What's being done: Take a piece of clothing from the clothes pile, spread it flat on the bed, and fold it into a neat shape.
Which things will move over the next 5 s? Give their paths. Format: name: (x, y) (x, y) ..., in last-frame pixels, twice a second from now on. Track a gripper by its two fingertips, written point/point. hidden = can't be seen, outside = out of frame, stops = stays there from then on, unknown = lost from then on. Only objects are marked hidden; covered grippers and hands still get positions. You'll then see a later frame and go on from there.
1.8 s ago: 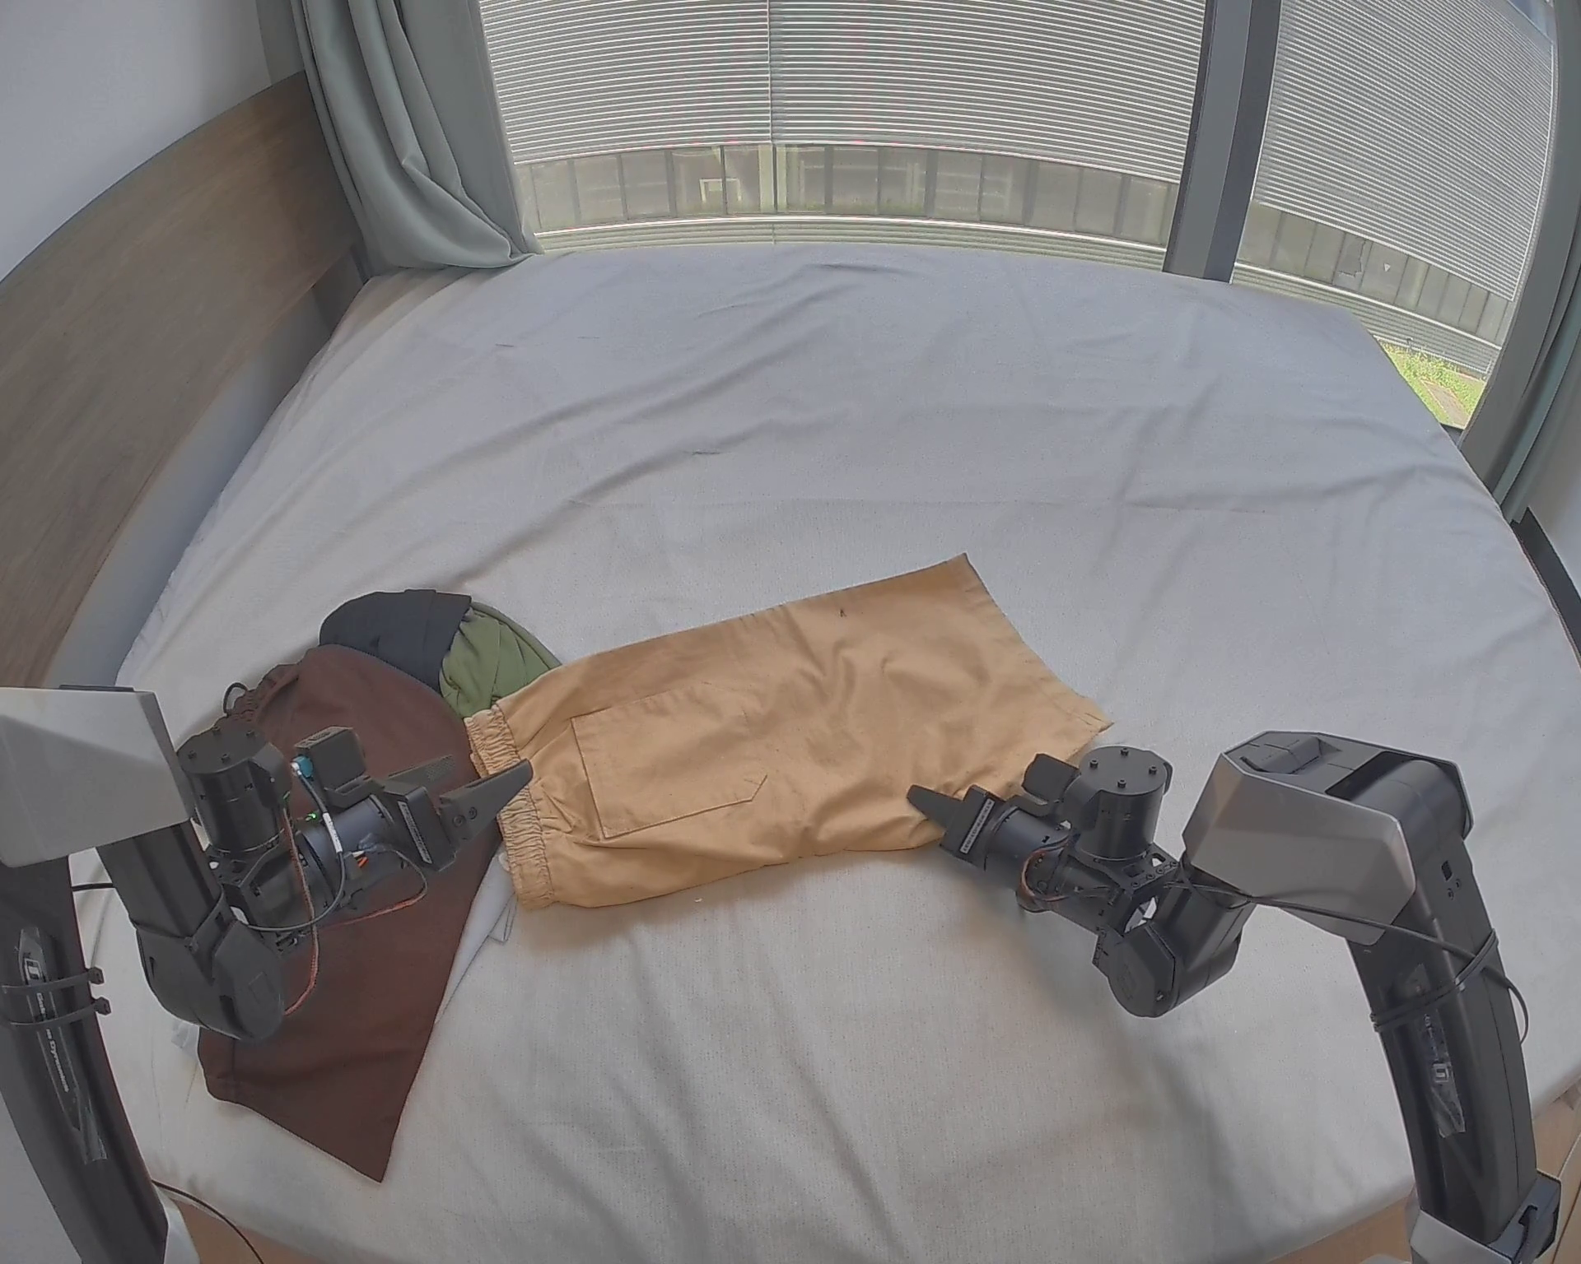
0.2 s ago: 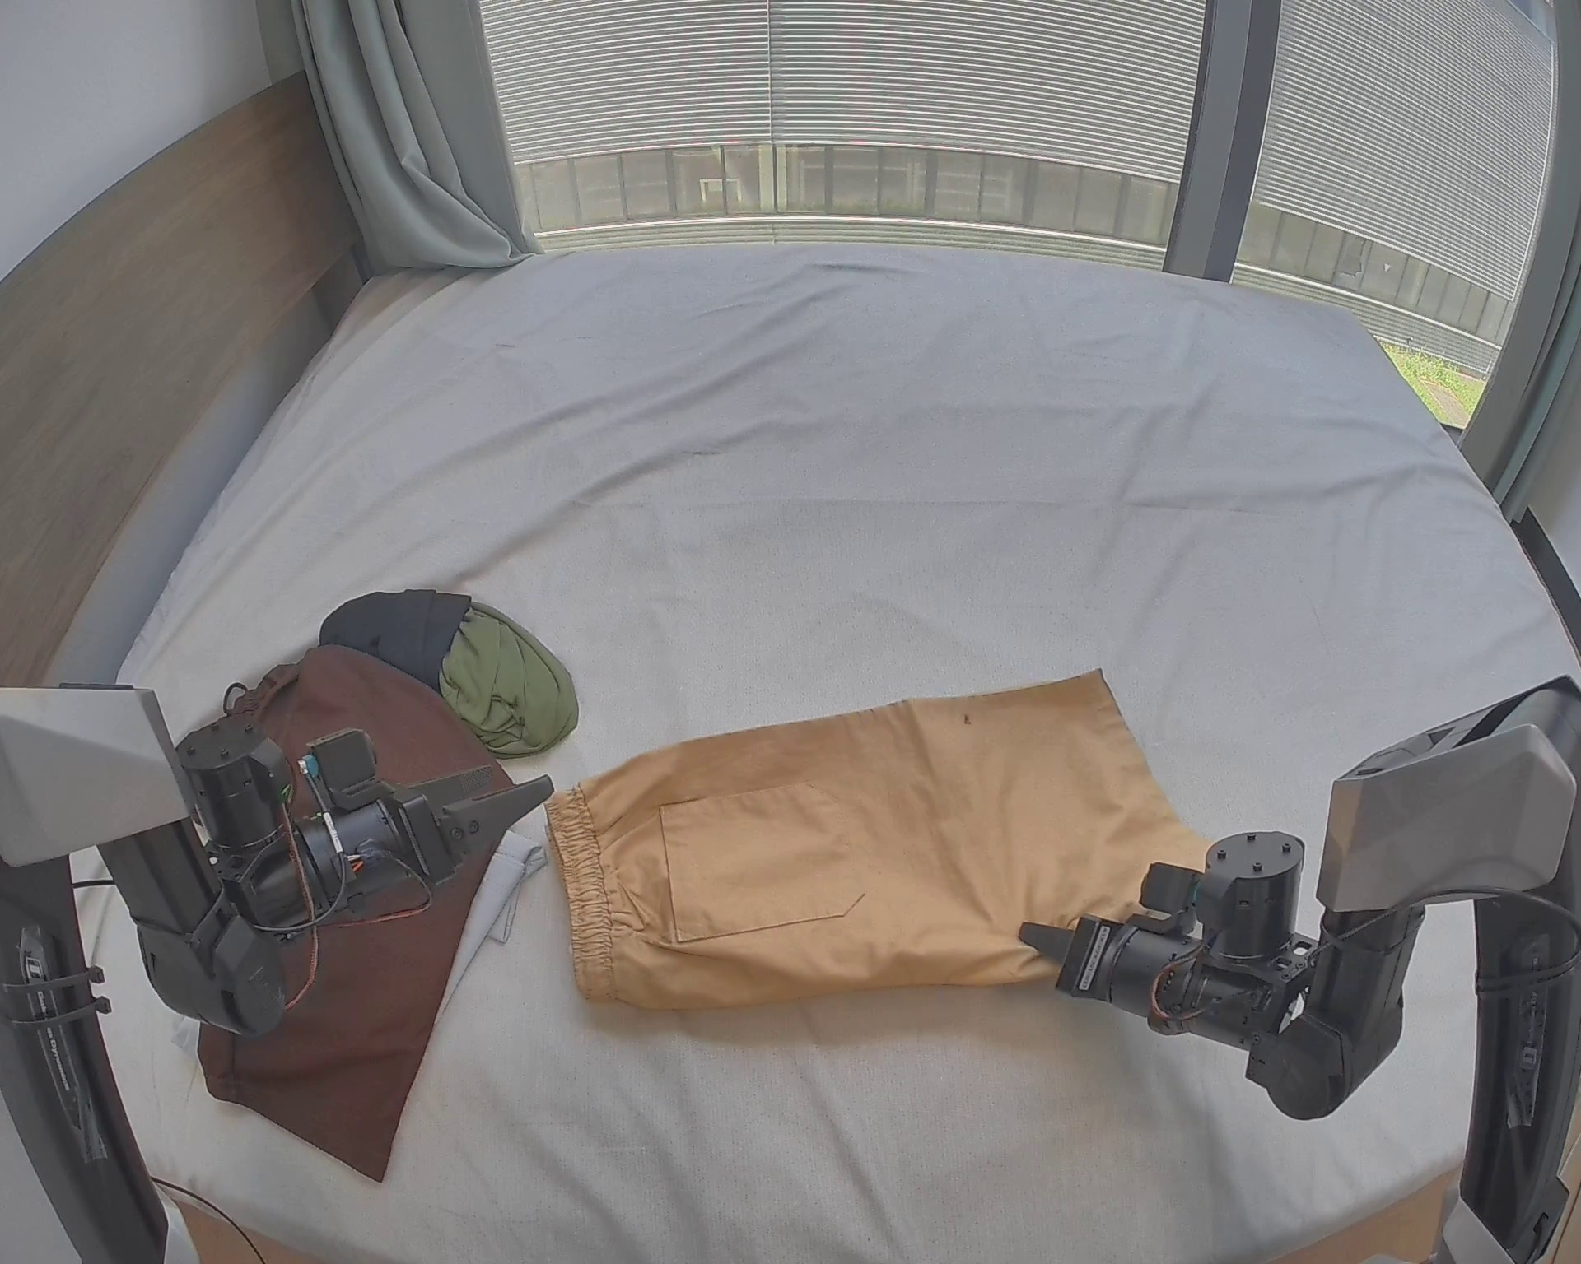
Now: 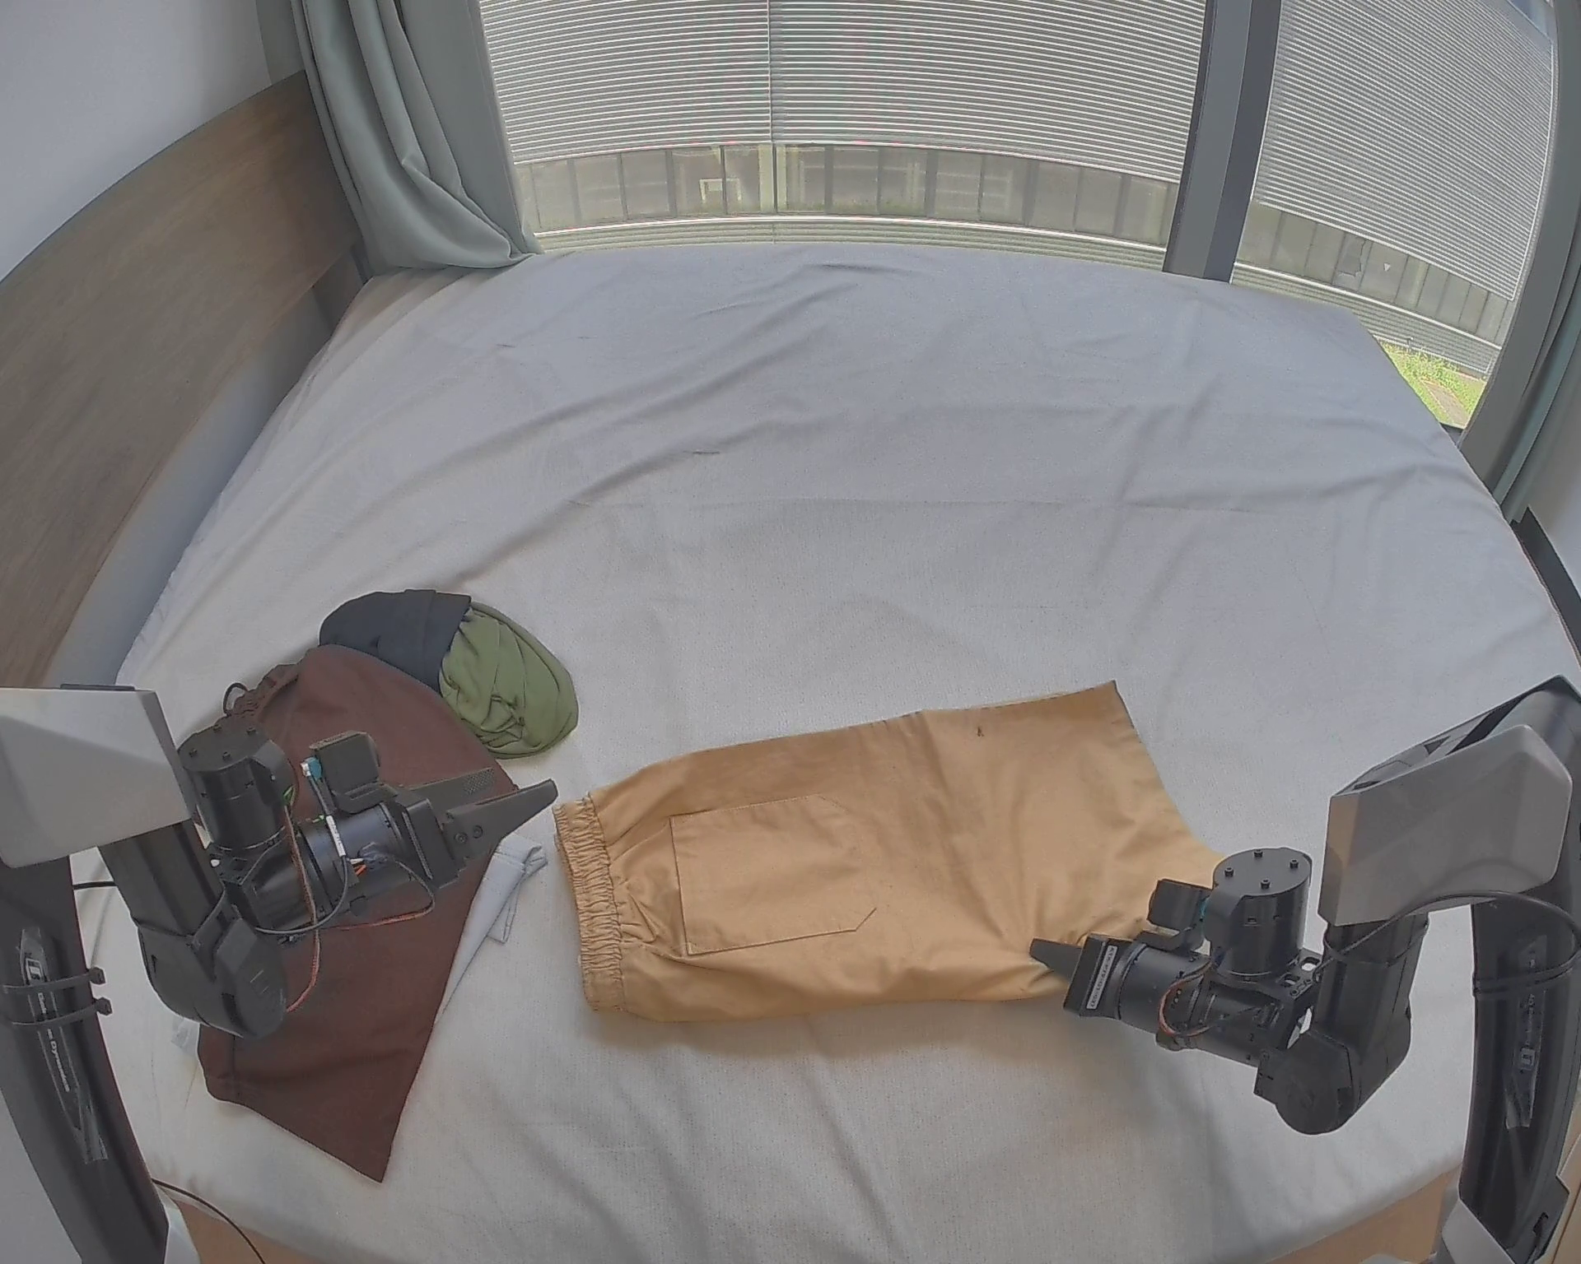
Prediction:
robot's left gripper: (494, 777)/(551, 792) (491, 771)/(547, 787) (486, 769)/(542, 785) (457, 785)/(514, 808) (456, 804)/(506, 833) (487, 859)/(536, 877) (515, 891)/(563, 881) (552, 920)/(611, 905) (604, 930)/(651, 887) (624, 918)/(674, 873) (644, 906)/(662, 890)
robot's right gripper: (1035, 942)/(1040, 942) (1016, 961)/(1058, 966) (975, 1028)/(1056, 1024) (967, 1028)/(1047, 1015) (967, 1016)/(1046, 995) stops

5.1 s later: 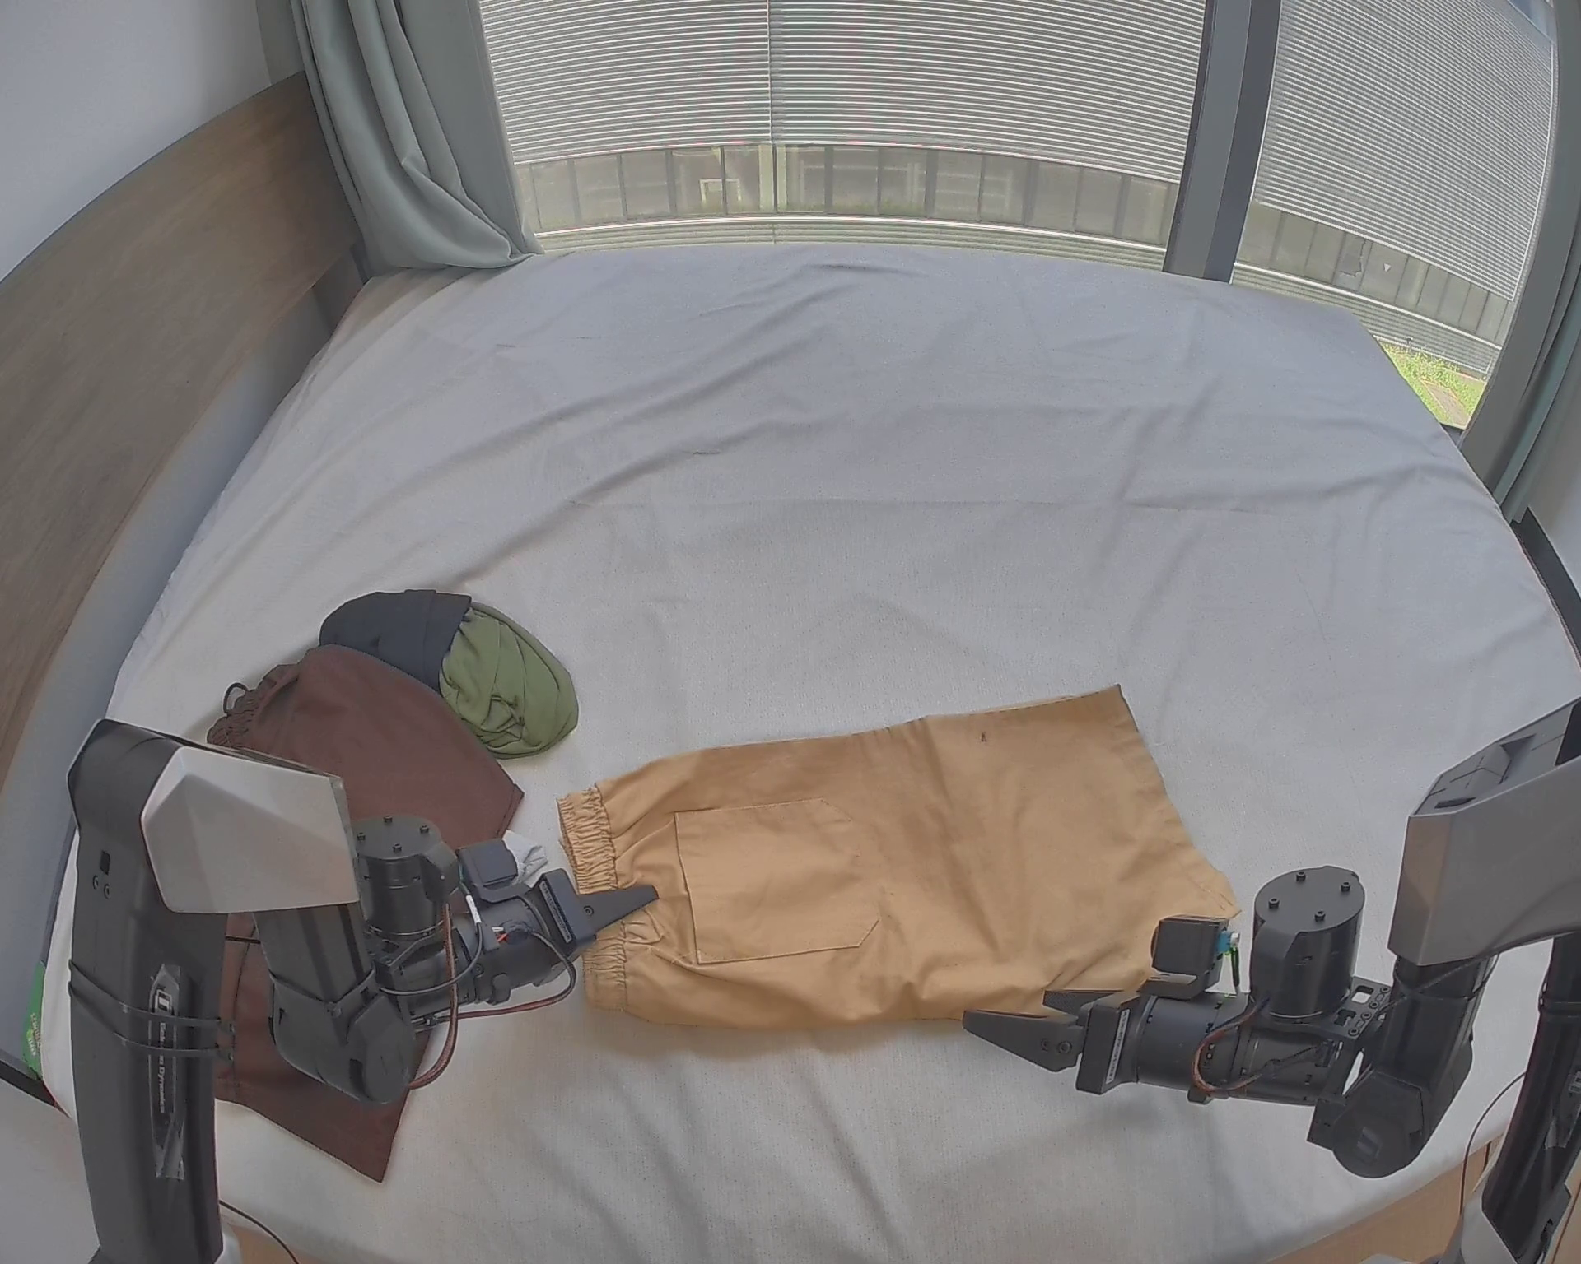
tan shorts: (907, 866) (899, 866) (867, 865) (834, 866) (806, 869) (771, 874) (740, 880) (738, 882) (736, 884) (766, 891) (798, 894)
robot's left gripper: (648, 902)/(654, 896) (636, 893)/(642, 888) (605, 864)/(610, 858) (567, 856)/(570, 850) (532, 844)/(534, 838) (501, 846)/(502, 840) (447, 827)/(447, 821) (437, 821)/(437, 815) (476, 825)/(476, 819) (547, 824)/(551, 818) (629, 825)/(635, 821)

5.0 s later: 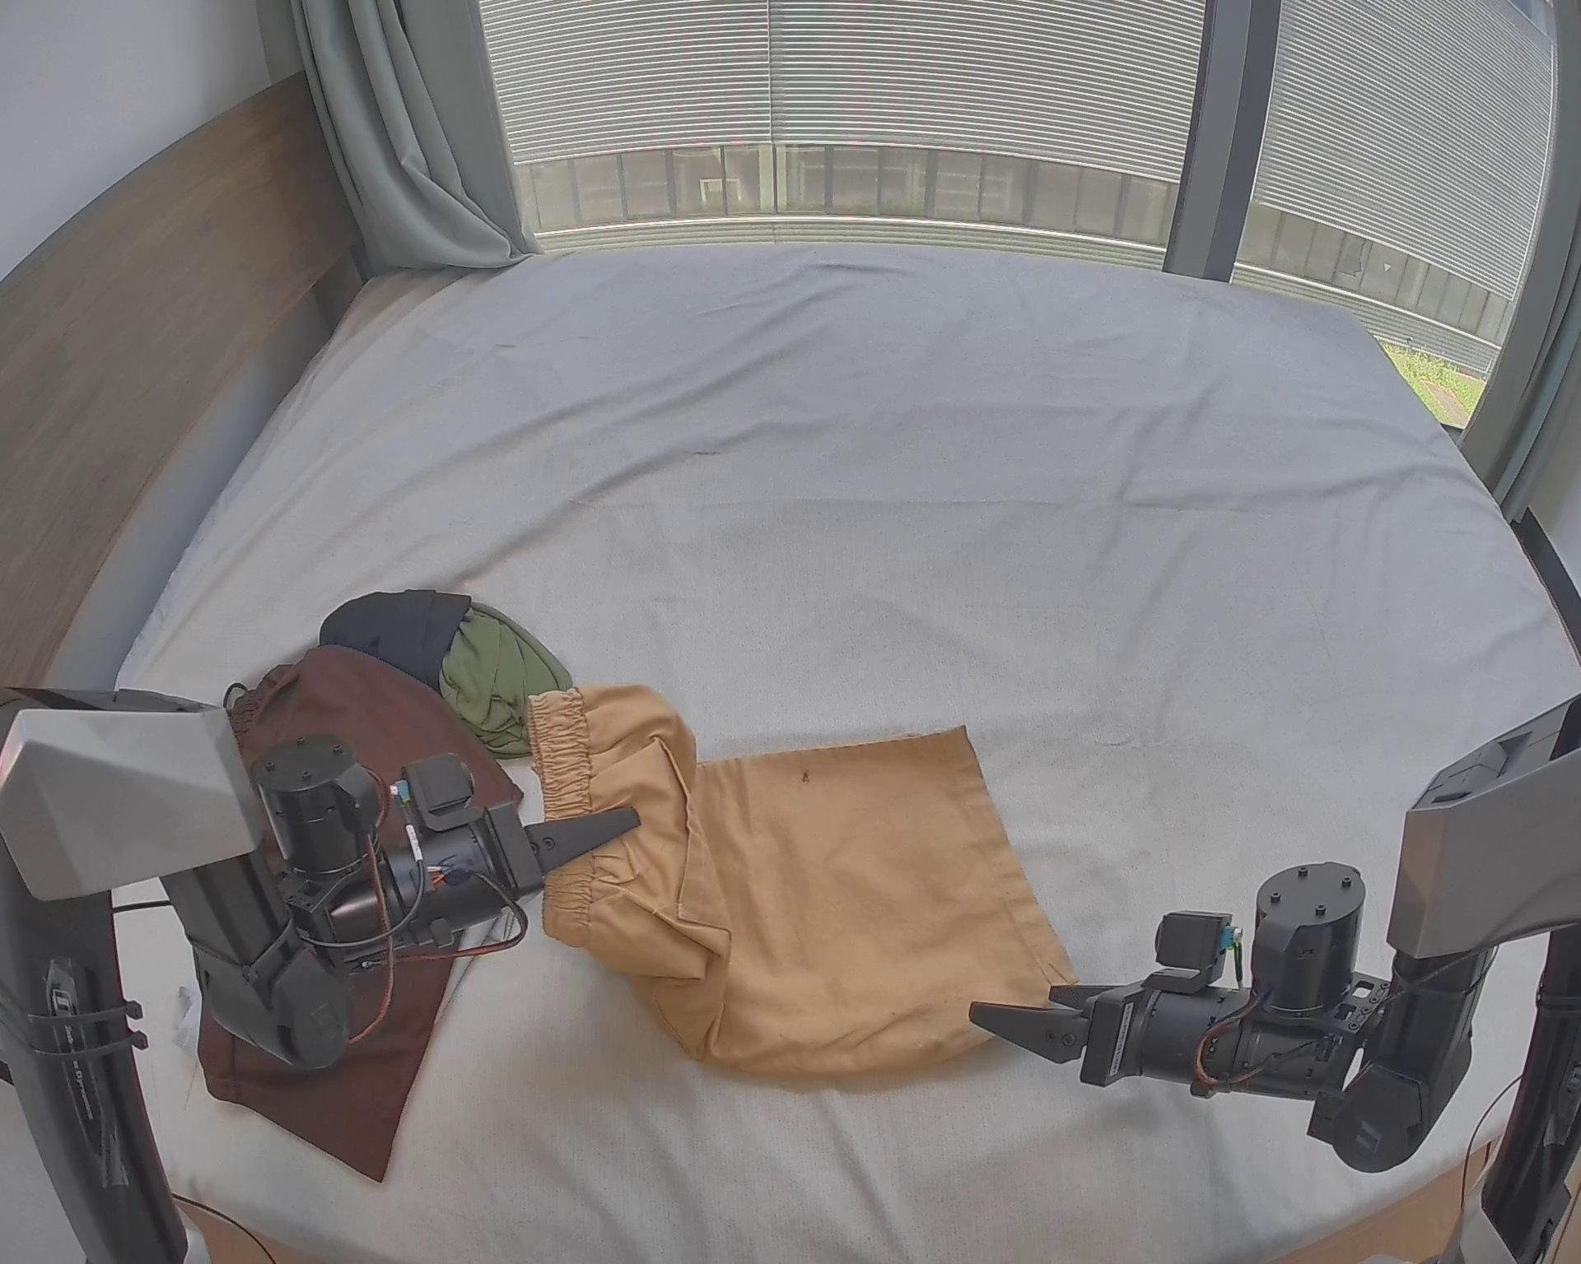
tan shorts: (798, 894) (827, 891) (847, 891) (855, 899) (862, 905) stops
robot's left gripper: (629, 825)/(635, 821) (718, 812)/(723, 807) (790, 827)/(795, 820) (837, 852)/(843, 845) (857, 867)/(864, 859) (834, 873)/(878, 824) (753, 833)/(795, 790) (681, 840)/(733, 822) (651, 835)/(704, 821) stops
robot's right gripper: (974, 1005)/(1052, 987) (976, 998)/(1054, 981) (988, 969)/(1064, 956) (994, 948)/(1069, 937) (996, 941)/(1072, 932) (998, 937)/(1073, 929) (960, 924)/(1036, 914) (910, 934)/(991, 924) (908, 989)/(992, 980) (915, 970)/(999, 965) (917, 822)/(994, 830)

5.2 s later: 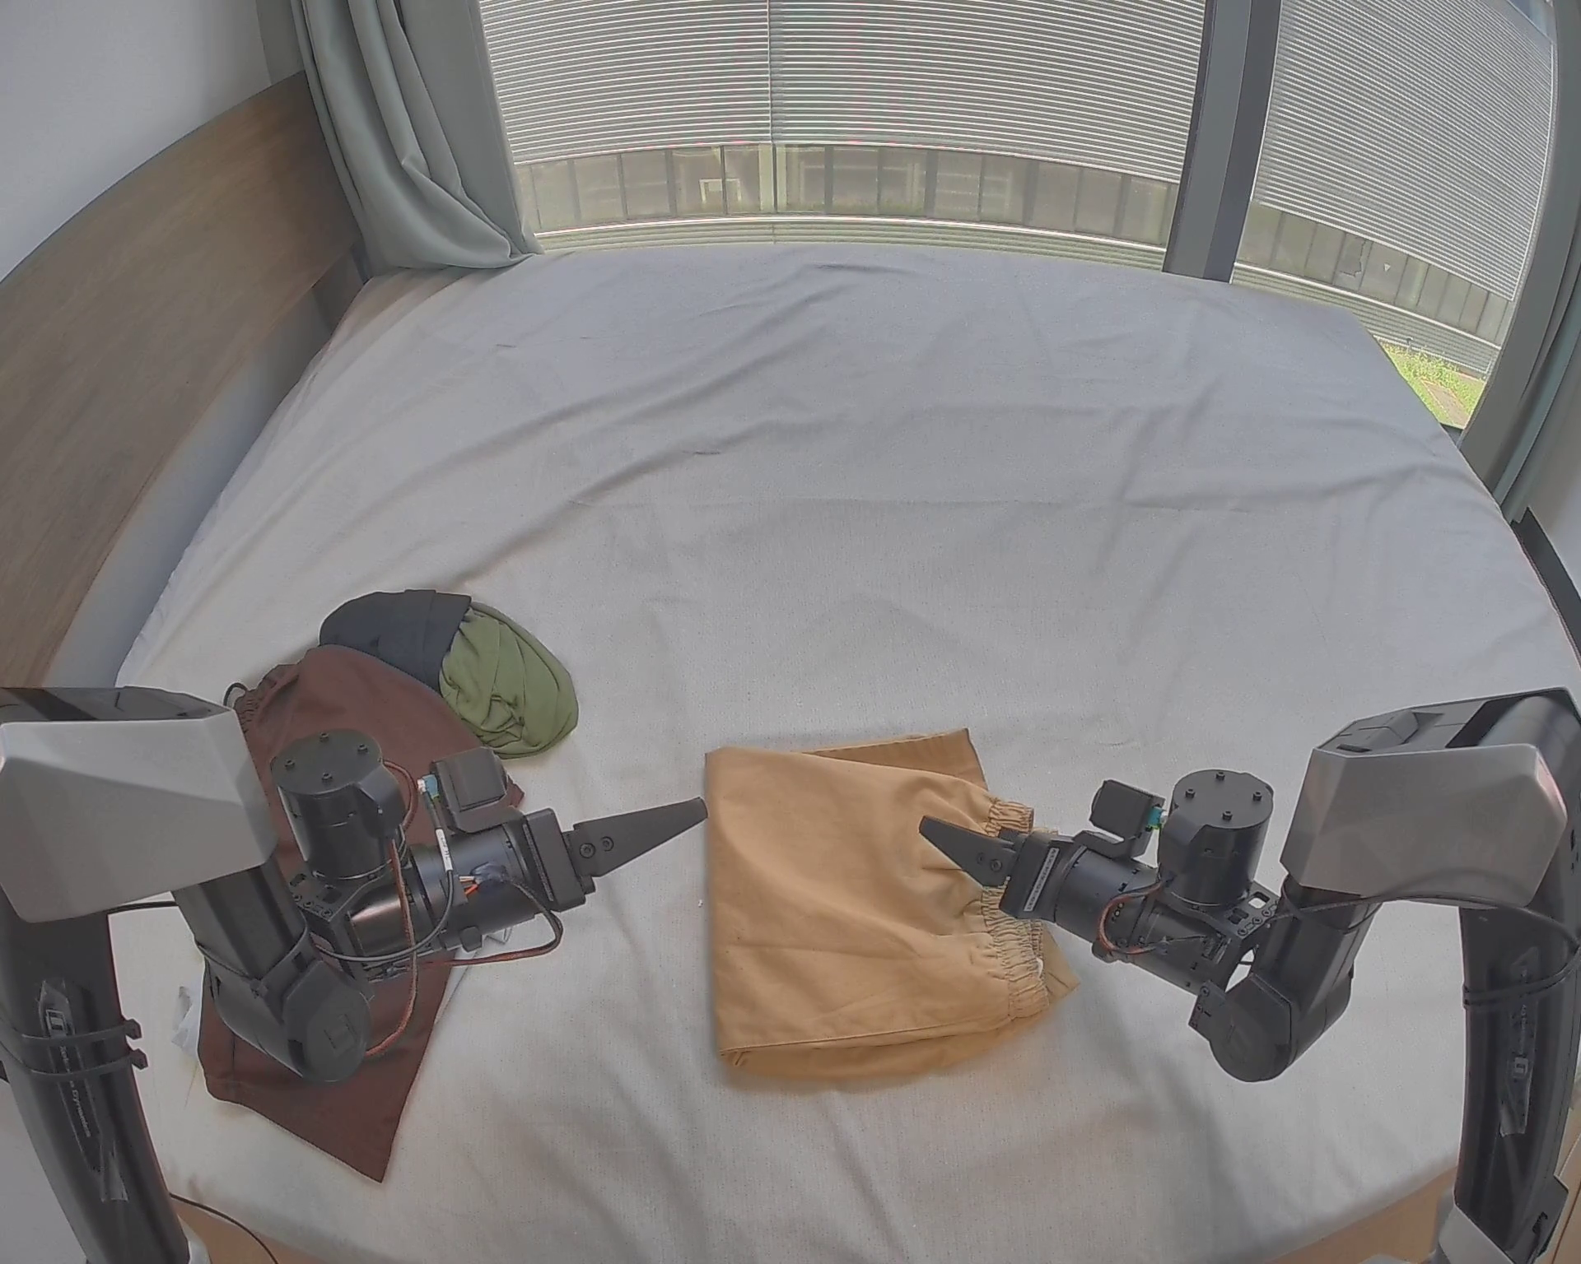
robot's left gripper: (648, 826)/(701, 814) (648, 827)/(702, 815) (624, 812)/(677, 803) (538, 782)/(611, 844) (507, 777)/(578, 876) (504, 776)/(574, 876) (504, 780)/(575, 878) stops
robot's right gripper: (928, 818)/(1003, 828) (935, 827)/(1009, 838) (950, 869)/(1027, 865) (975, 900)/(1053, 887) (1000, 935)/(1079, 917) (993, 963)/(1072, 947) (961, 965)/(1037, 958) (935, 965)/(1011, 963) (962, 971)/(976, 971) (959, 970)/(974, 969) (938, 940)/(953, 938)

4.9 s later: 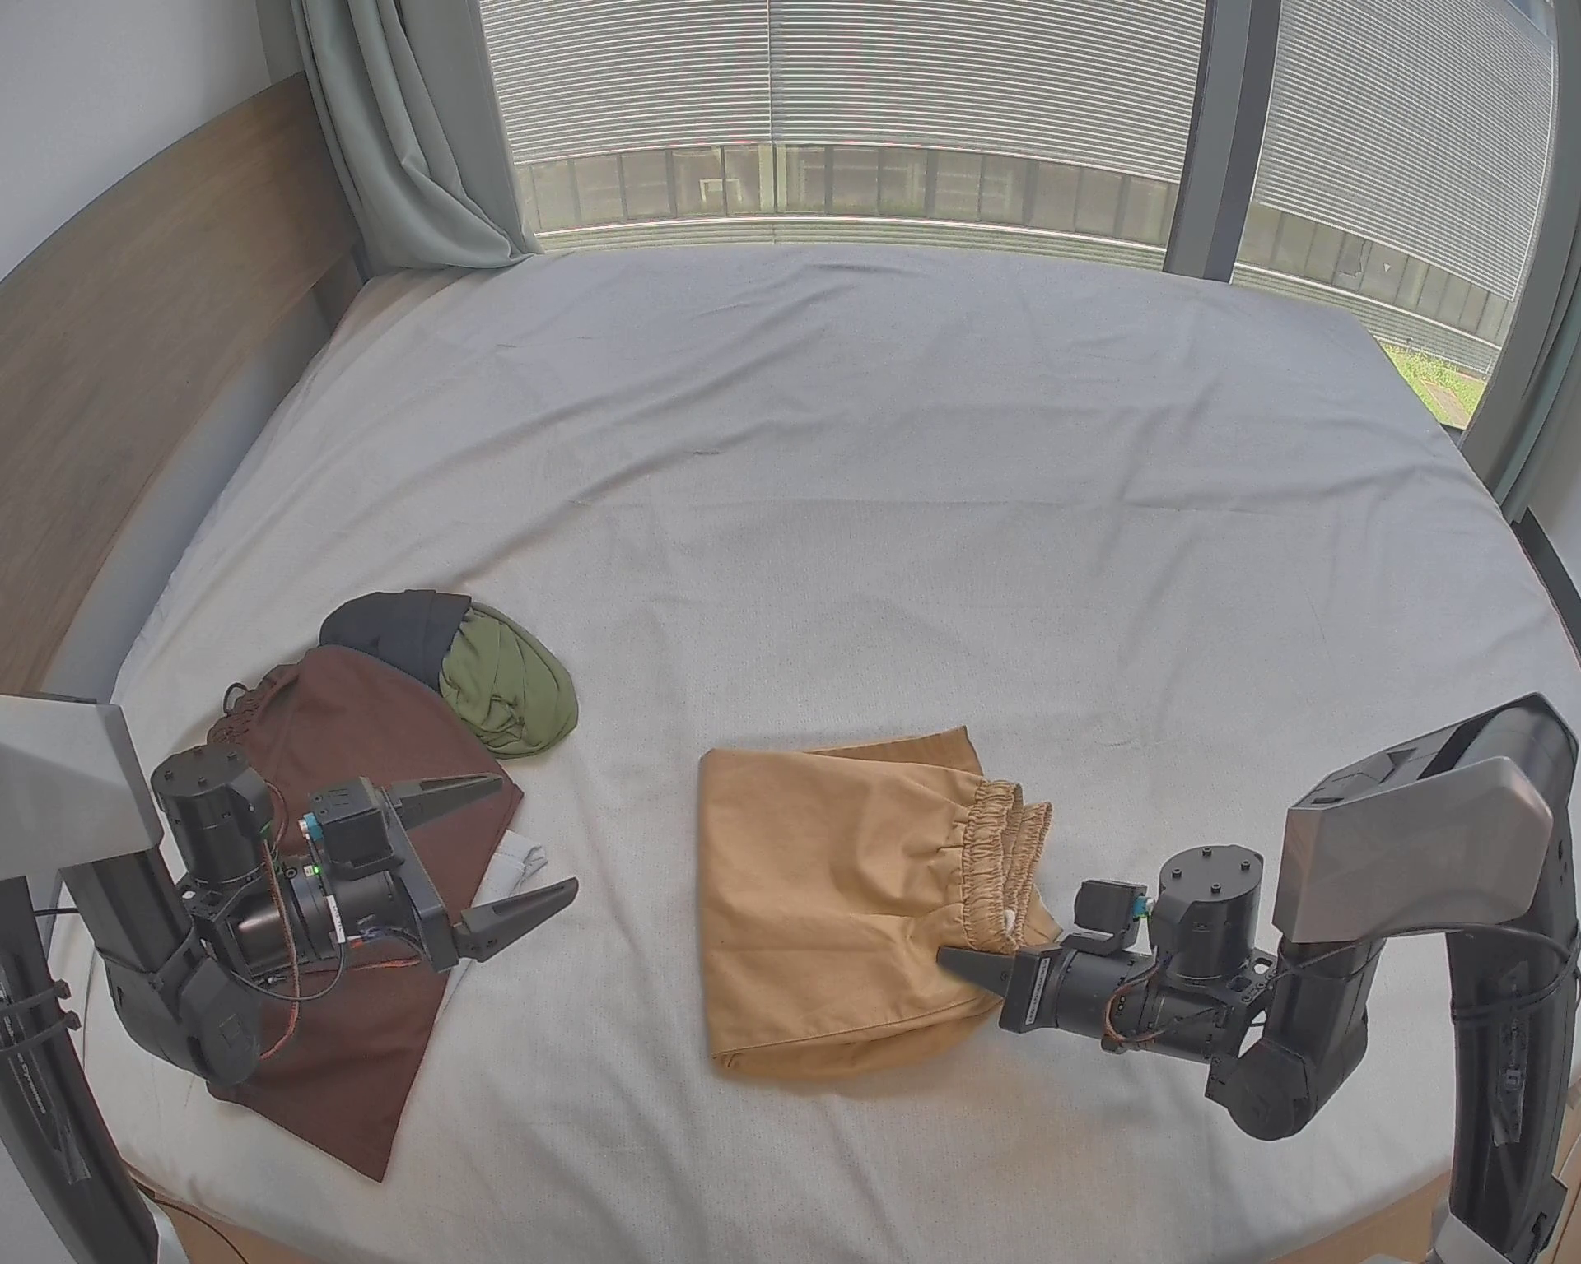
tan shorts: (865, 901) (858, 885) (846, 860) (837, 817) (823, 763) (808, 662) (805, 625) (802, 588) (794, 574) (781, 613) (795, 683)
robot's left gripper: (503, 787)/(574, 887) (507, 797)/(578, 898) (507, 798)/(577, 900) (507, 797)/(577, 899) (505, 796)/(575, 899) (501, 796)/(572, 899) (504, 799)/(575, 903) (511, 811)/(581, 916) (514, 820)/(584, 924) stops
robot's right gripper: (941, 948)/(956, 946) (926, 901)/(940, 900) (907, 831)/(920, 830) (890, 766)/(901, 765) (874, 689)/(884, 692) (853, 571)/(865, 578) (833, 518)/(845, 527) (836, 534)/(847, 542) (832, 435)/(842, 445) (814, 567)/(825, 576) (870, 676)/(881, 683)

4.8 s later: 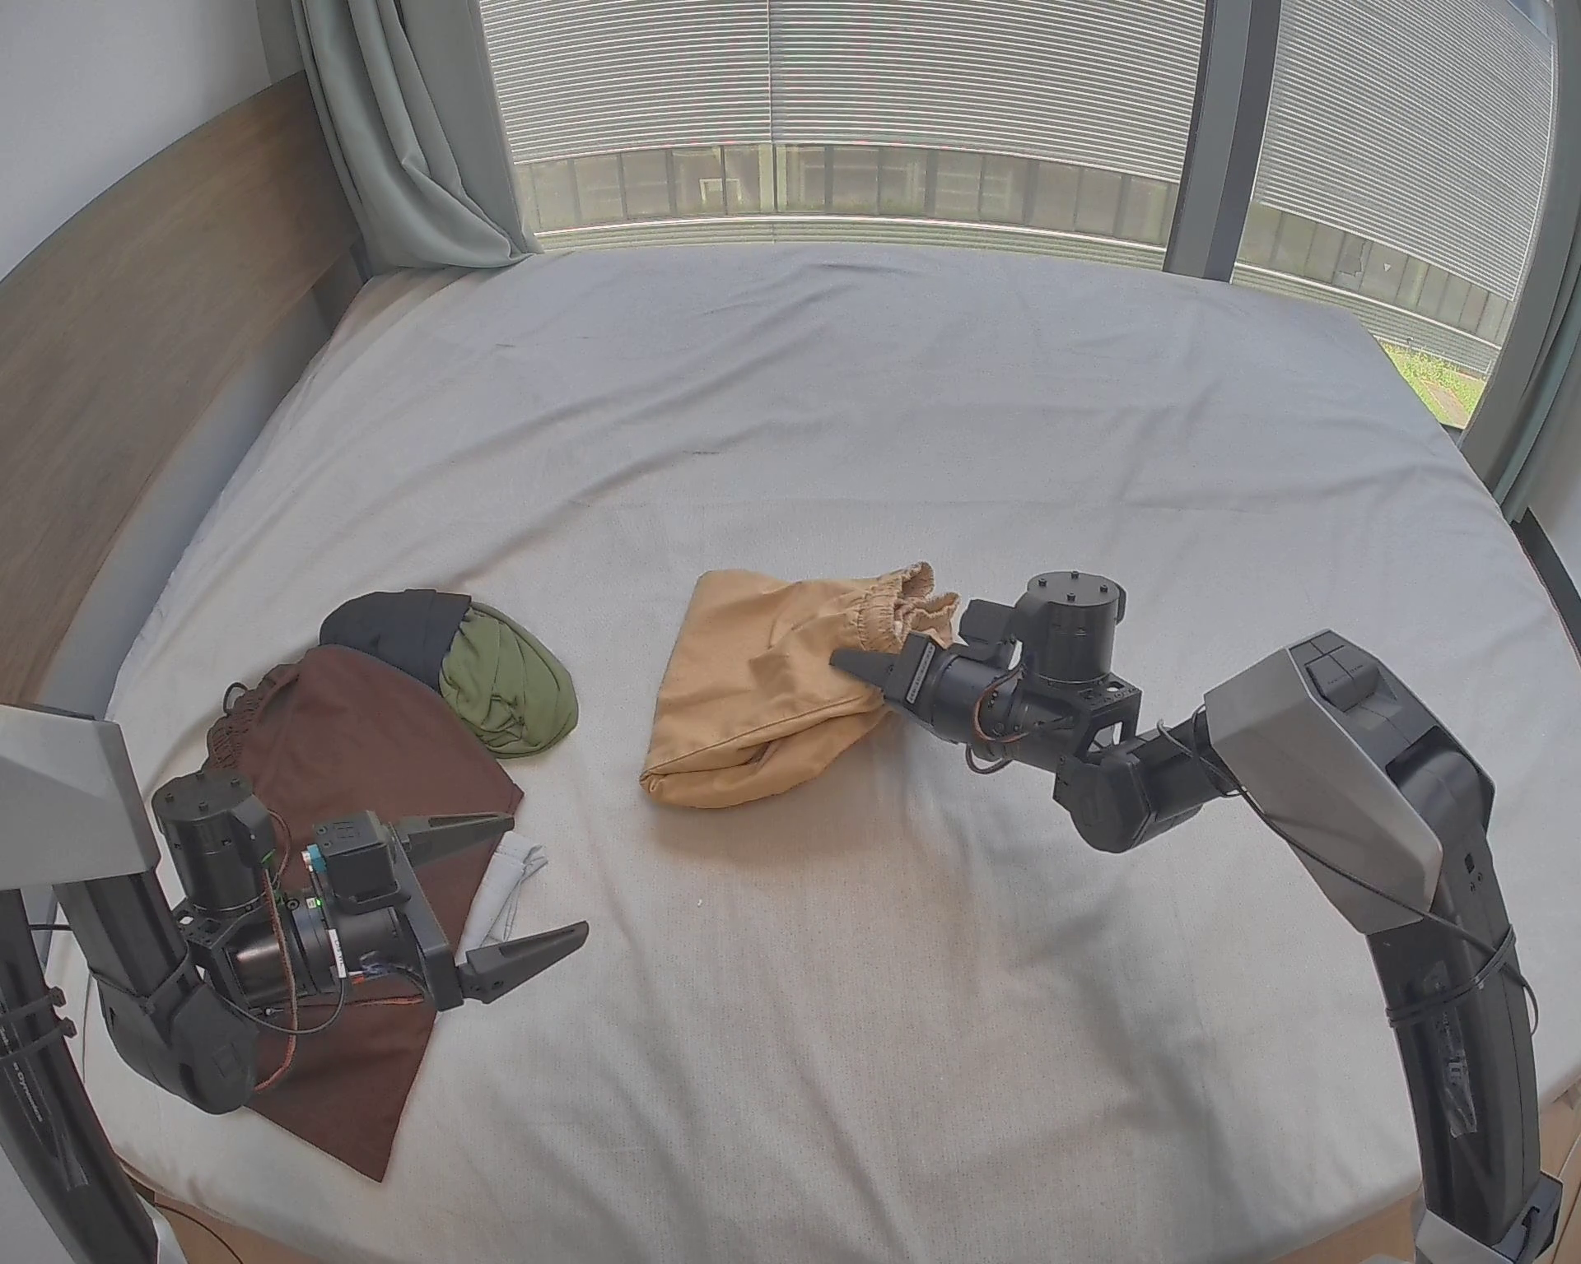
tan shorts: (783, 681) (813, 686) (815, 696) (817, 706) stops
robot's left gripper: (514, 827)/(583, 931) (514, 826)/(583, 930) (514, 825)/(583, 930) (510, 818)/(580, 924) (507, 815)/(578, 921) (509, 814)/(579, 920) (511, 815)/(581, 921) (510, 815)/(580, 925) (540, 841)/(605, 999) (453, 771)/(534, 995) (280, 727)/(386, 891)
robot's right gripper: (839, 654)/(851, 662) (894, 697)/(906, 703) (870, 712)/(928, 743) (943, 658)/(1004, 691) (894, 631)/(959, 659) (869, 700)/(936, 722) (870, 685)/(940, 707) (938, 694)/(1018, 699) (1186, 706)/(1267, 668) (1349, 677)/(1423, 616) (1485, 730)/(1541, 644)

